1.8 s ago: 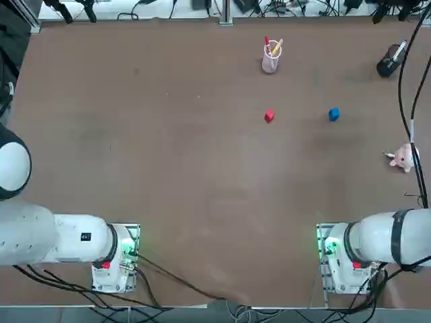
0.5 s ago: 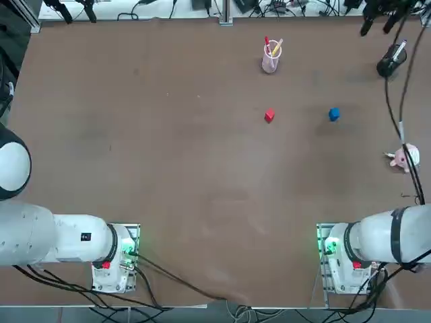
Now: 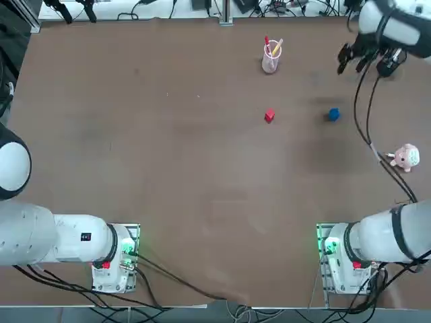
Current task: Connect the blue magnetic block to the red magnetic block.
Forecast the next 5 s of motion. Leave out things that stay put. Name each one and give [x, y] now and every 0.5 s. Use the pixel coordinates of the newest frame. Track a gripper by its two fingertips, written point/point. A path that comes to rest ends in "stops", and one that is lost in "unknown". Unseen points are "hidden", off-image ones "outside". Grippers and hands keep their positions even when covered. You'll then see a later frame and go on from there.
blue magnetic block: [334, 114] [334, 114] [334, 114] [334, 114] [335, 113] [333, 106] [327, 100] [322, 103] stops
right gripper: [339, 73]/[358, 71] [333, 94]/[350, 93] [330, 103]/[346, 102] [328, 111]/[342, 109] [329, 113]/[340, 111] [328, 106]/[338, 104] [322, 101]/[333, 99] [316, 104]/[328, 101] [315, 99]/[329, 96] [310, 88]/[326, 85] [290, 84]/[307, 80]

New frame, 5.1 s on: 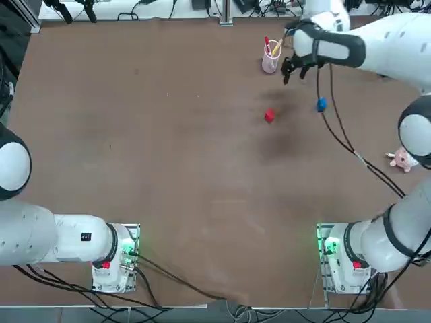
red magnetic block: [269, 116] [269, 116] [269, 116] [269, 116] [269, 116] [269, 116] [274, 111] [289, 94] [302, 89] [307, 89] [307, 90]
right gripper: [285, 83]/[302, 79] [267, 96]/[282, 90] [257, 112]/[275, 106] [260, 117]/[275, 111] [263, 120]/[274, 113] [265, 121]/[274, 114] [270, 115]/[278, 108] [284, 98]/[294, 92] [296, 92]/[306, 87] [301, 91]/[313, 91] [303, 89]/[312, 94]

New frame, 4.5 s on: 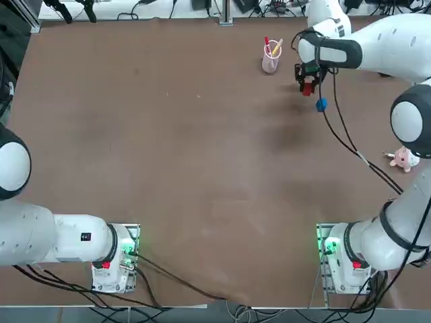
red magnetic block: [307, 89] [307, 90] [308, 91] [308, 92] [310, 96] [312, 100] [312, 103] stops
right gripper: [301, 91]/[313, 91] [303, 89]/[312, 94] [305, 88]/[311, 97] [306, 87]/[310, 100] [308, 91]/[312, 104] [310, 95]/[314, 108] [310, 98]/[315, 111] [310, 99]/[315, 112] [311, 97]/[316, 111] [313, 90]/[319, 105] [315, 82]/[323, 98]

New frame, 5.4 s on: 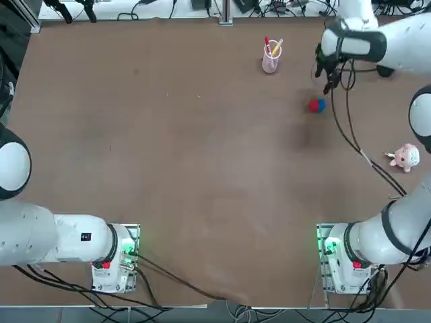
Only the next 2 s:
right gripper: [317, 77]/[325, 94] [329, 57]/[345, 69] [342, 43]/[363, 50] [356, 34]/[379, 36] [369, 24]/[395, 22]

